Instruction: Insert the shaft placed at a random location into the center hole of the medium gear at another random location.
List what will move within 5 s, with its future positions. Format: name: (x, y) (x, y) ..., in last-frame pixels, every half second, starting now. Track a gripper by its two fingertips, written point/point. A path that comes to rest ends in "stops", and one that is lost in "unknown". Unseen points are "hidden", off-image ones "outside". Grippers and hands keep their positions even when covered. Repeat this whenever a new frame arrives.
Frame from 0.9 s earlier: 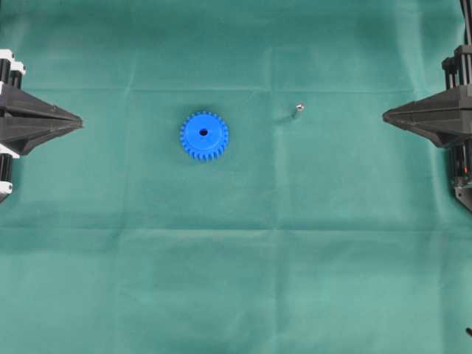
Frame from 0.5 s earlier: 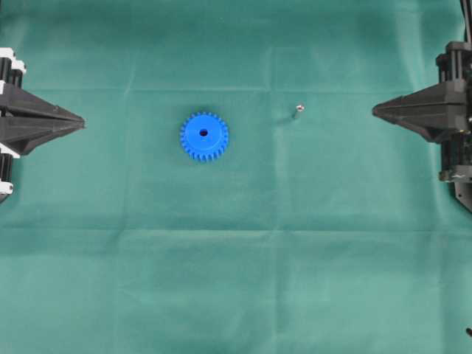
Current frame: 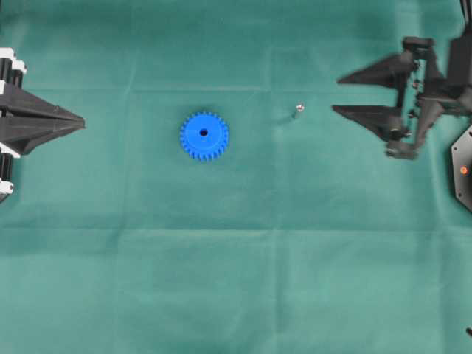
small metal shaft: (297, 112) (297, 112) (297, 112) (297, 112) (299, 106) (302, 97) (294, 100) (231, 113) (199, 118) stops
robot's right gripper: (326, 113)/(333, 73) (295, 119)/(306, 78) (291, 124)/(301, 87) (295, 108)/(296, 102) (295, 107)/(297, 101) (300, 92)/(302, 86) (289, 98)/(291, 92) (227, 109)/(228, 102) (191, 115)/(192, 108) stops

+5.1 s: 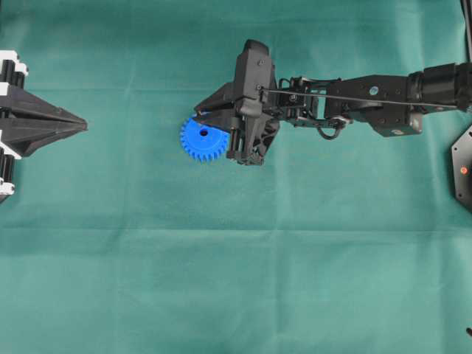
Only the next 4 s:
small metal shaft: (199, 119) (198, 122) (200, 121) (201, 122) (201, 126) (202, 130) (204, 133) stops
robot's right gripper: (192, 116)/(193, 109) (191, 121)/(192, 114) (192, 120)/(194, 113) (193, 117)/(194, 110) (193, 124)/(193, 117) (195, 130)/(196, 123) (196, 132)/(197, 125) (196, 132)/(197, 126) (192, 149)/(198, 109)

